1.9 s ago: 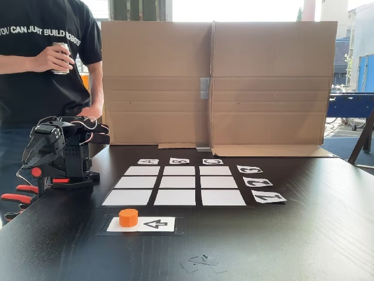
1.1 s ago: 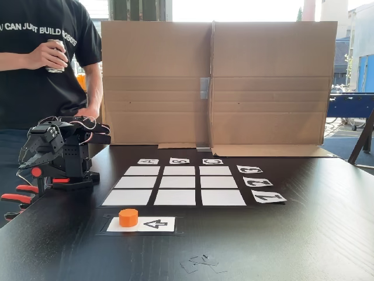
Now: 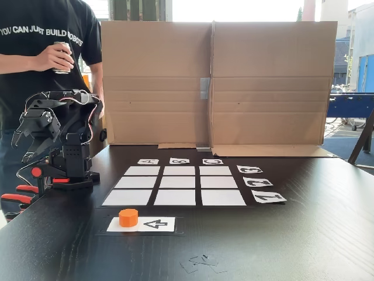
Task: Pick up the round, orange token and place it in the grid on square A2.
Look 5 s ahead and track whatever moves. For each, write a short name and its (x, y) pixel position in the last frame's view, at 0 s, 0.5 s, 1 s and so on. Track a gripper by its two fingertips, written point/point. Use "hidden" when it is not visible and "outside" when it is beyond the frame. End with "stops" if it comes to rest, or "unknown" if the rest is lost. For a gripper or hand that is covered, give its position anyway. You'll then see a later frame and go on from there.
gripper: (20, 163)/(13, 154) (22, 146)/(6, 132) (44, 148)/(36, 135) (68, 172)/(67, 166) (92, 157)/(98, 146) (111, 173)/(123, 169) (110, 193)/(122, 196) (113, 203)/(127, 211) (114, 213)/(128, 223) (115, 213)/(129, 222) (118, 216)/(133, 225)

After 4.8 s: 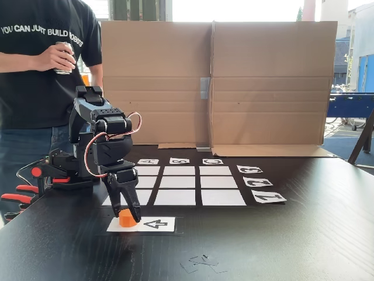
orange token: (129, 218) (126, 216) (117, 209) (105, 184) (108, 160) (121, 155) (130, 152) (130, 162) (129, 172) (128, 179) (128, 180)
gripper: (118, 215)/(133, 225) (119, 218)/(128, 223) (114, 220)/(119, 223) (96, 189)/(100, 187) (104, 160)/(113, 157) (119, 153)/(128, 151) (128, 156)/(135, 154) (128, 163)/(133, 161) (126, 178)/(131, 175) (126, 184)/(131, 182) (126, 184)/(140, 176)

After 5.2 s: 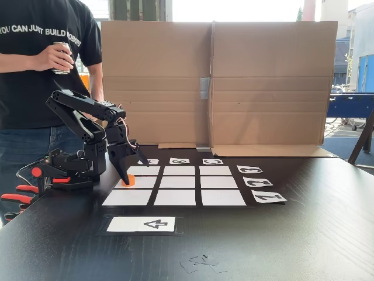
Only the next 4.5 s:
gripper: (128, 183)/(144, 174) (157, 149)/(181, 131) (127, 93)/(137, 65) (37, 71)/(37, 71) (24, 116)/(24, 116) (27, 155)/(27, 155) (30, 168)/(30, 167) stops

